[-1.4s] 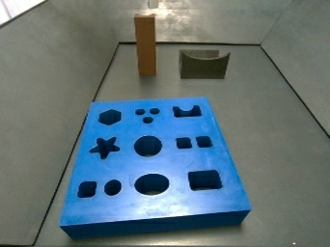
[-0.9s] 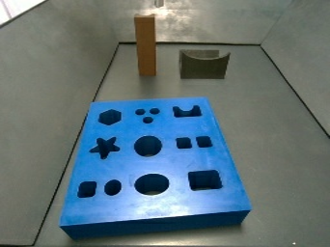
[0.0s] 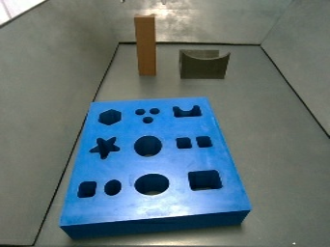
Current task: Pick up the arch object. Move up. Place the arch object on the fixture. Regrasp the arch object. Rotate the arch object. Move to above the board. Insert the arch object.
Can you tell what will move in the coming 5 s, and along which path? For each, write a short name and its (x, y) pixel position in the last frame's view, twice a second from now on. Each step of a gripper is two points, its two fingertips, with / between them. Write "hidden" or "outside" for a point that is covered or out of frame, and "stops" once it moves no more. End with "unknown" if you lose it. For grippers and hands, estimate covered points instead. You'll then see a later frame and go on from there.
brown arch block: (146, 45) (146, 45) (146, 45) (145, 34) (143, 19) (142, 10) (141, 5) hidden hidden hidden (148, 5)
gripper: (163, 4)/(127, 3) (162, 16)/(127, 15) (162, 33)/(129, 33) (153, 28)/(138, 28) (151, 4)/(135, 5) outside outside outside outside outside outside

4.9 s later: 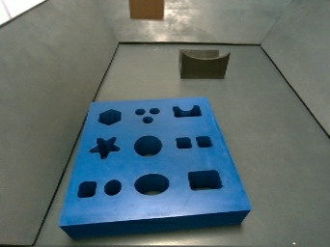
brown arch block: (146, 4) (156, 7) (171, 13) (192, 25) (197, 41) (191, 55) (189, 66) (190, 72) (190, 75) (185, 83) (182, 91)
blue board with shaped holes: (153, 160) (153, 160) (153, 160) (153, 160) (153, 160) (153, 160) (153, 160) (153, 160) (152, 161) (147, 163) (140, 166)
gripper: outside outside outside outside (214, 19)/(186, 21) (205, 41)/(180, 44) (205, 55)/(181, 57) (203, 58)/(179, 60) (205, 59)/(182, 62) (198, 71)/(175, 73) (194, 83)/(172, 84)

